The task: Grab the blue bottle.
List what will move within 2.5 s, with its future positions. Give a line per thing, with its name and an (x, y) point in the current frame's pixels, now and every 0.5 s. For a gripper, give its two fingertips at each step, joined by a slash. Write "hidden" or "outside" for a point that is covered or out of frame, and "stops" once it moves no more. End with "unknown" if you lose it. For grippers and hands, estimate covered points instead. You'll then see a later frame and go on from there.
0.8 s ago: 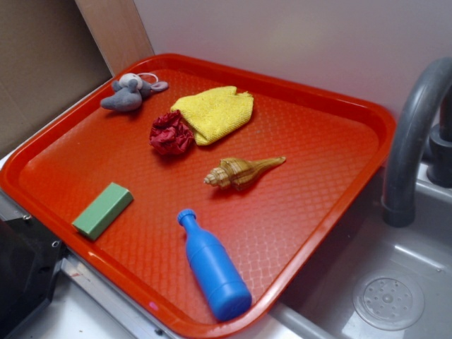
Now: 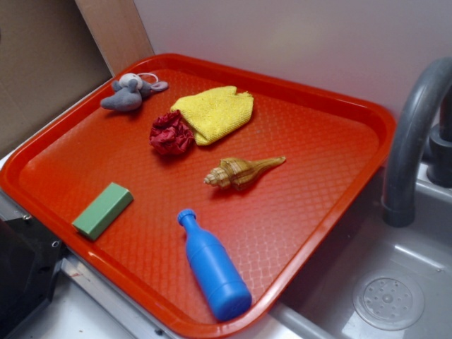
robot's right gripper: outside (72, 25)/(37, 71) (169, 86)/(106, 133) (220, 197)/(154, 230) (238, 241)/(179, 277) (243, 253)/(200, 286)

